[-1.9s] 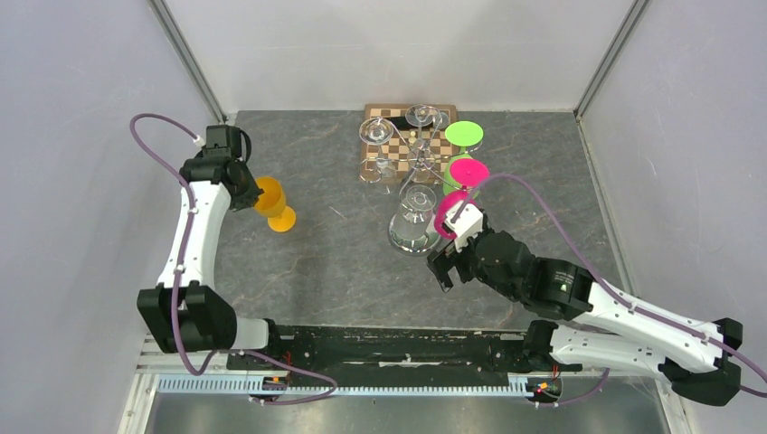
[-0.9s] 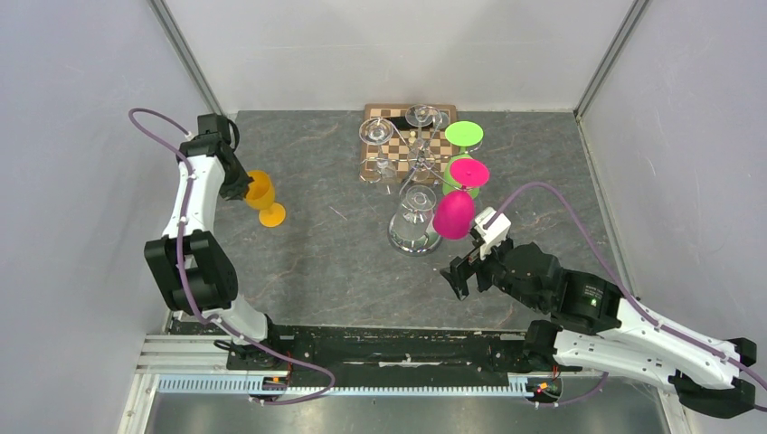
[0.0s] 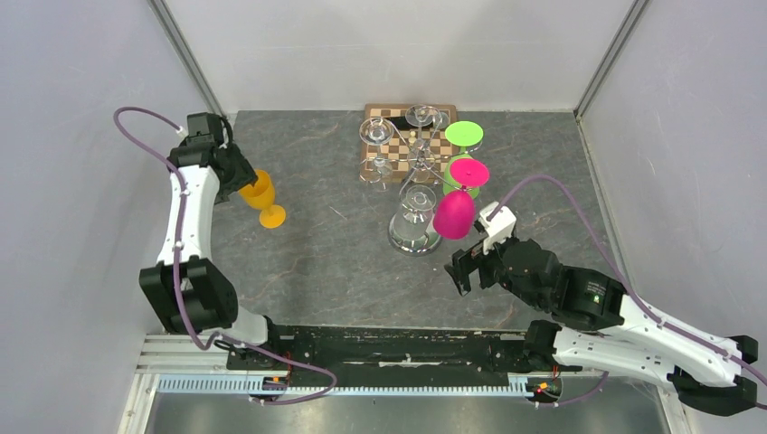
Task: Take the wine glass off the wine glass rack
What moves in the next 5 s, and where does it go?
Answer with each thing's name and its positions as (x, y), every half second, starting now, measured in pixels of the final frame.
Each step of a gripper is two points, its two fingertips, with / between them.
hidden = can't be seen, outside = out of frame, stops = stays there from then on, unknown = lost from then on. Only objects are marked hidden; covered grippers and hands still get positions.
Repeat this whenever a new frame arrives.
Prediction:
pink wine glass: (459, 201) (459, 201) (459, 201) (459, 201) (459, 201) (459, 201) (459, 201) (463, 199) (464, 189) stops
robot's left gripper: (229, 198)/(250, 185) (248, 208)/(272, 194) (298, 217)/(322, 213) (322, 234)/(343, 233) (332, 244)/(350, 245) (341, 256)/(357, 258) stops
robot's right gripper: (446, 264)/(479, 242) (461, 251)/(499, 233) (477, 228)/(519, 212) (464, 175)/(513, 161) (492, 139)/(535, 140) (481, 158)/(504, 166) (474, 160)/(485, 167) (476, 163)/(479, 166) stops

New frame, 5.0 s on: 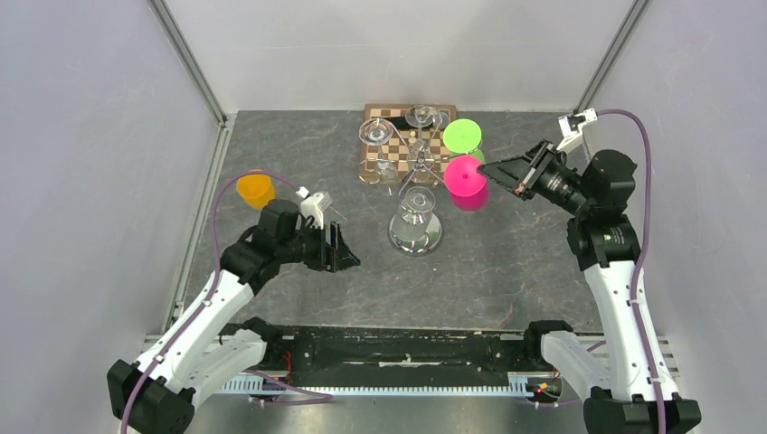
pink wine glass: (466, 185) (466, 192) (463, 194) (458, 192) (455, 189) (454, 187) (467, 182) (475, 190) (473, 215) (473, 232) (470, 255)
robot's right gripper: (480, 168)/(480, 168) (482, 175)/(482, 175) (480, 173)/(480, 173) (478, 167)/(478, 168) (478, 161)/(478, 161) (477, 161)/(477, 161) (493, 159)/(493, 159) (503, 168)/(503, 168) (500, 194)/(500, 194) (491, 217)/(491, 217) (478, 248)/(478, 248)

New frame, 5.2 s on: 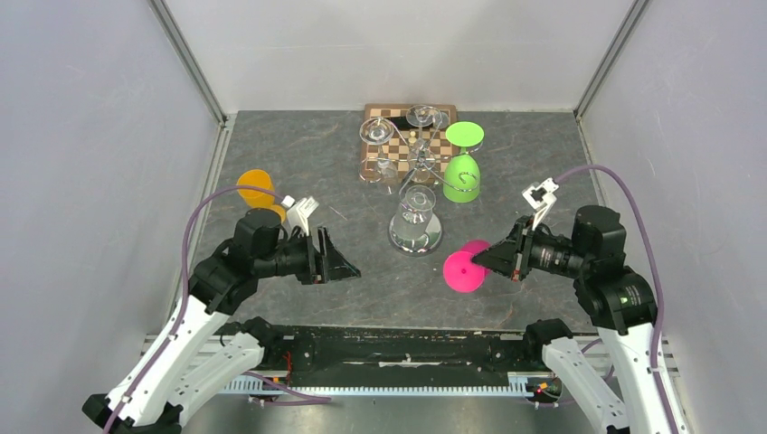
pink wine glass: (467, 266) (458, 270) (433, 276) (399, 285) (374, 279) (355, 272) (345, 265) (347, 263) (348, 272) (343, 286) (339, 295)
robot's left gripper: (345, 274)/(359, 272) (346, 275)/(359, 272) (347, 279)/(359, 274) (348, 286)/(358, 279) (348, 291)/(358, 284) (349, 296)/(358, 288) (353, 295)/(355, 294) (354, 294)/(354, 294) (351, 304)/(351, 304) (341, 317)/(341, 317) (336, 327)/(336, 327)
robot's right gripper: (473, 257)/(473, 256) (460, 262)/(460, 262) (433, 273)/(433, 273) (396, 296)/(396, 296) (370, 308)/(370, 308) (353, 312)/(353, 312) (346, 308)/(346, 308) (345, 311)/(346, 306) (361, 305)/(366, 282) (367, 246)/(378, 221) (358, 263)/(359, 238)

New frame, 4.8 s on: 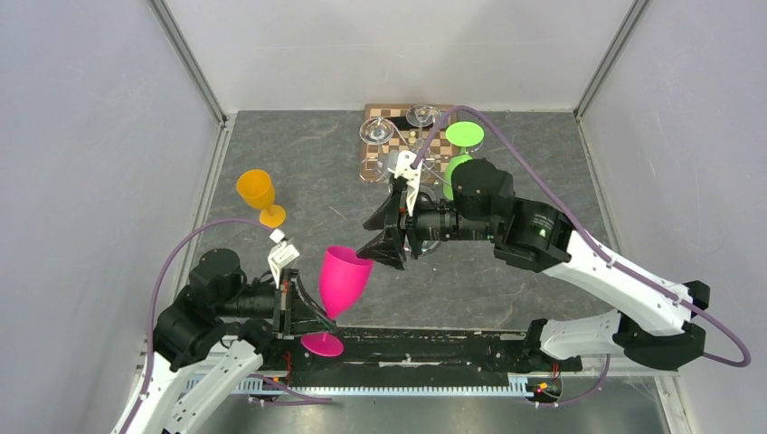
pink wine glass: (339, 294) (339, 296) (338, 298) (340, 299) (344, 302) (393, 288) (448, 264) (502, 237) (538, 211) (538, 188) (532, 175)
robot's left gripper: (336, 324)/(336, 324) (335, 328)/(335, 328) (335, 329)/(335, 329) (335, 329)/(335, 329) (336, 316)/(337, 334) (340, 293)/(347, 311) (341, 285)/(352, 301) stops
robot's right gripper: (357, 252)/(363, 227) (363, 280)/(359, 255) (360, 287)/(355, 273) (355, 288)/(354, 288) (360, 296)/(359, 295) (399, 291)/(399, 290) (455, 257)/(455, 256) (509, 220)/(509, 219) (534, 196)/(535, 196) (536, 162)/(536, 162) (529, 151)/(529, 152)

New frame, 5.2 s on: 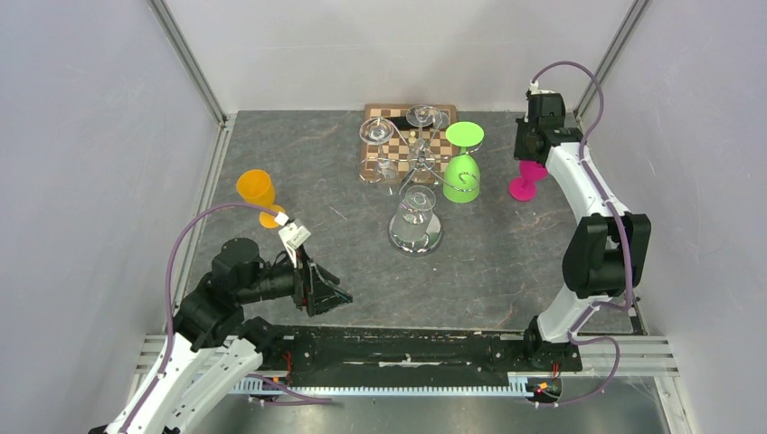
robot's right gripper: (526, 154)/(526, 154) (523, 155)/(525, 155) (518, 141)/(538, 143) (527, 118)/(554, 120) (509, 112)/(535, 113) (482, 151)/(500, 146) (469, 166)/(484, 161) (477, 137)/(496, 139) (473, 125)/(491, 129) (467, 120)/(481, 125) (467, 117)/(474, 120)

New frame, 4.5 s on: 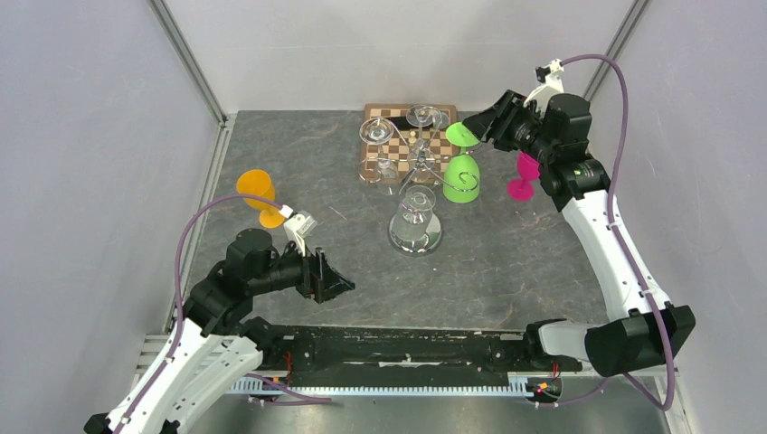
green wine glass: (463, 164) (470, 157) (475, 150) (476, 147) (475, 146) (477, 146) (473, 149) (471, 151) (475, 154) (471, 159) (463, 163)
robot's right gripper: (467, 120)/(480, 125) (466, 117)/(474, 120) (465, 120)/(470, 121) (465, 125)/(469, 126) (467, 127)/(467, 128) (477, 123)/(477, 124) (473, 131)/(473, 131) (481, 128)/(481, 129) (486, 131)/(486, 131) (485, 137)/(485, 137) (472, 133)/(472, 133)

